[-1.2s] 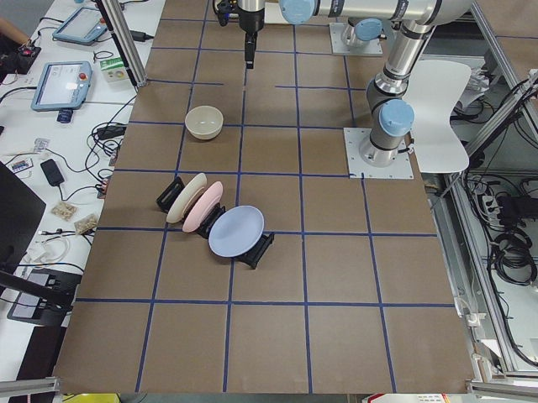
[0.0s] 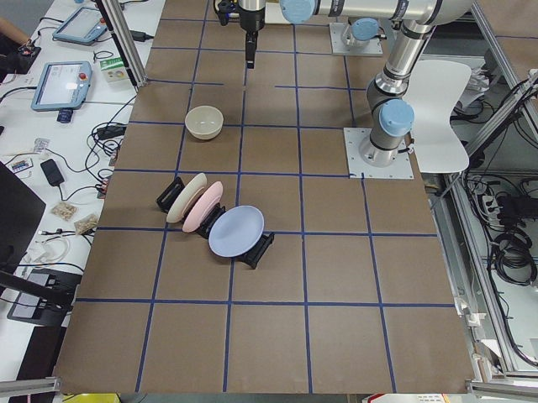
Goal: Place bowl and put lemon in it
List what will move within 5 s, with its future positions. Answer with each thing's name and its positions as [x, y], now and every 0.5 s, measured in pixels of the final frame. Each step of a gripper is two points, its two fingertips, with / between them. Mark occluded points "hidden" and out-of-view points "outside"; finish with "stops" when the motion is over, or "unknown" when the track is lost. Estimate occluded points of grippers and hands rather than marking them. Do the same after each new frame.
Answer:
cream bowl: [204, 123] [204, 123] [204, 123] [204, 123] [204, 123] [204, 123] [204, 123] [209, 103] [215, 85] [231, 78] [241, 74]
yellow lemon: hidden hidden [236, 4] [236, 4] [236, 4] hidden hidden hidden hidden hidden [246, 12]
left gripper: [250, 69]/[250, 65] [223, 92]/[221, 88] [204, 114]/[201, 108] [200, 130]/[197, 123] [196, 147]/[194, 139] [198, 145]/[196, 139] [201, 142]/[199, 139] [205, 122]/[204, 118] [211, 102]/[209, 99] [228, 93]/[226, 90] [235, 86]/[234, 82]
right gripper: outside outside outside outside [233, 10]/[238, 3] outside outside outside outside outside [242, 16]/[248, 10]

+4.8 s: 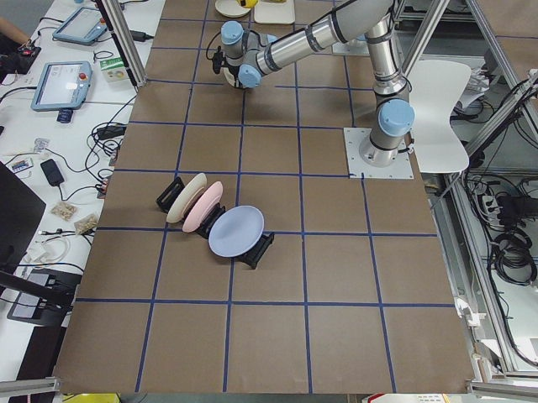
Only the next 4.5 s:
yellow lemon: [247, 1] [244, 24] [242, 48] [241, 59] [241, 68] [240, 76] stops
left gripper: [237, 88]/[235, 85] [234, 84]/[232, 79] [230, 80]/[229, 74] [231, 79]/[230, 73] [232, 78]/[232, 72] [234, 78]/[234, 72] [238, 73]/[238, 68] [242, 69]/[242, 64] stops
right gripper: [244, 5]/[250, 0] [241, 29]/[247, 23] [238, 53]/[244, 45] [237, 63]/[243, 56] [237, 71]/[243, 64] [236, 77]/[242, 69] [238, 62]/[244, 55] [240, 48]/[245, 41] [240, 43]/[245, 36] [240, 43]/[245, 36]

